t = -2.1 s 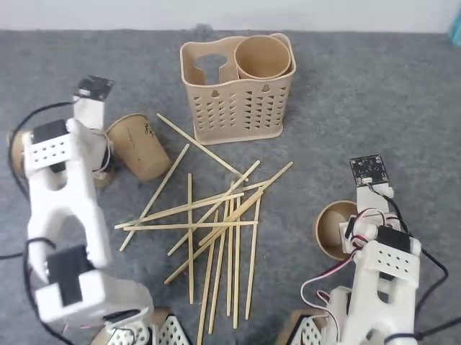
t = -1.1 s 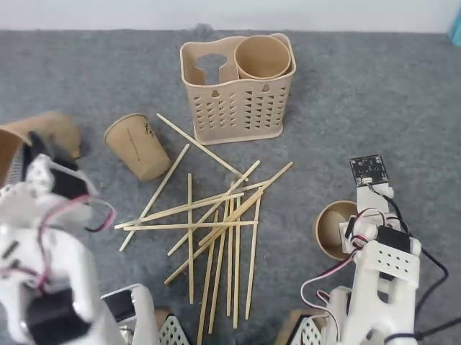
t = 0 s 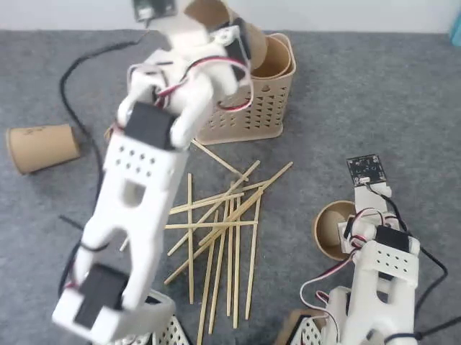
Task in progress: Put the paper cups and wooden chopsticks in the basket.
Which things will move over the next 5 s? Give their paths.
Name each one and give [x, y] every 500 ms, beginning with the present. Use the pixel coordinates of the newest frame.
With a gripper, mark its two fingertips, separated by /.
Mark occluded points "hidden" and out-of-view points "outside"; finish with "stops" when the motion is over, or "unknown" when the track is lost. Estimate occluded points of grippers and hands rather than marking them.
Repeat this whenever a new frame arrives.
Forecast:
brown paper cup: [229, 31] [239, 35] [248, 39] [258, 43] [254, 43] [251, 43] [253, 46] [262, 56] stops
left gripper: [225, 30]/[235, 24] [236, 37]/[251, 35] [247, 45]/[267, 46] [258, 52]/[282, 58] [231, 66]/[248, 65] [211, 80]/[221, 74] [216, 82]/[225, 77] [213, 66]/[221, 63] [171, 110]/[178, 107] [128, 154]/[136, 152] [94, 190]/[102, 188]

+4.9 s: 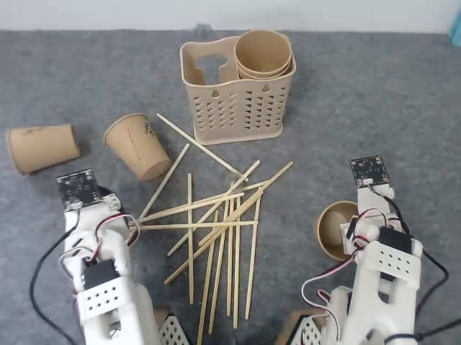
brown paper cup: [343, 231] [332, 197] [322, 162] [274, 77] [267, 66] [274, 44] [269, 35] [268, 38] [270, 50] [274, 45] [263, 50]
right gripper: [355, 225]/[364, 224] [348, 185]/[357, 182] [340, 145]/[350, 141] [291, 66]/[301, 61] [279, 53]/[288, 49] [286, 34]/[296, 31] [286, 24]/[297, 19] [287, 32]/[298, 28] [290, 56]/[300, 53] [292, 50]/[304, 47] [287, 66]/[307, 63]

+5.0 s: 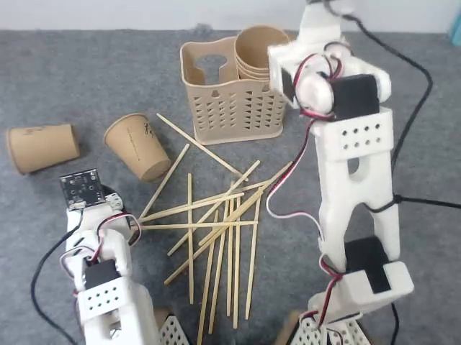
brown paper cup: [42, 148] [42, 148] [42, 148] [42, 148] [42, 148] [42, 148] [42, 148] [42, 148] [62, 132] [87, 113] [112, 93]
left gripper: [96, 188]/[104, 186] [96, 188]/[104, 186] [96, 188]/[104, 186] [96, 188]/[104, 186] [63, 180]/[71, 177] [30, 173]/[38, 169] [6, 168]/[14, 163] outside outside outside [94, 102]/[102, 96]
right gripper: [287, 66]/[307, 63] [304, 112]/[321, 111] [333, 175]/[346, 175] [323, 201]/[331, 200] [322, 203]/[330, 201] [321, 204]/[329, 202] stops

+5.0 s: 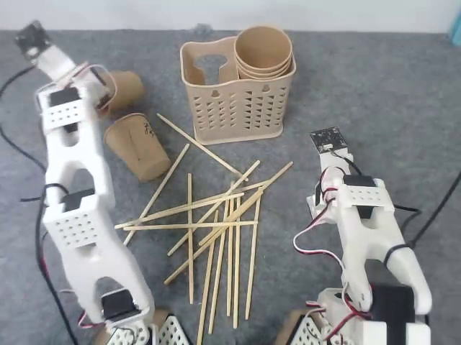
brown paper cup: [112, 93] [115, 89] [118, 85] [121, 80] [132, 75] [137, 71] [136, 72] [133, 73] [117, 70] [110, 46] [138, 88]
left gripper: [94, 102]/[102, 96] [97, 96]/[105, 89] [99, 89]/[107, 83] [102, 83]/[109, 77] [115, 71]/[125, 63] [105, 64]/[122, 51] [99, 79]/[113, 68] [121, 86]/[128, 80] [105, 82]/[112, 75] [99, 58]/[106, 51] [124, 95]/[131, 88]

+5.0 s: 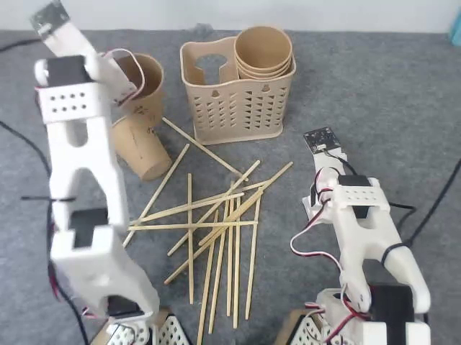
brown paper cup: [138, 88] [137, 47] [251, 53] [251, 43] [252, 33] [252, 26] [253, 24] [256, 30] [259, 39] [262, 47] [263, 49]
left gripper: [124, 95]/[131, 88] [122, 68]/[130, 61] [207, 56]/[215, 49] [214, 46]/[222, 39] [221, 36]/[229, 30] [225, 30]/[233, 23] [227, 29]/[235, 22] [193, 44]/[205, 35] [150, 62]/[167, 52] [108, 81]/[130, 69] [100, 111]/[121, 97]

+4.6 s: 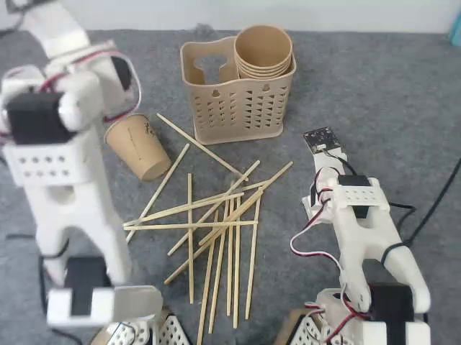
brown paper cup: [138, 147] [138, 147] [138, 147] [140, 150] [154, 161] [170, 174] [184, 179] [189, 171] stops
wooden chopstick: [155, 197] [155, 197] [155, 197] [156, 198] [164, 206] [175, 217] [181, 224] stops
wooden chopstick: [179, 211] [179, 211] [179, 211] [179, 211] [182, 213] [185, 217] stops
left gripper: [99, 85]/[122, 72] [100, 118]/[120, 104] [103, 144]/[119, 131] [113, 145]/[122, 137] [131, 159]/[140, 154] [151, 176]/[160, 174] [171, 184]/[183, 183] [175, 158]/[203, 158] [162, 156]/[194, 156] [175, 179]/[190, 175] [172, 179]/[181, 174]

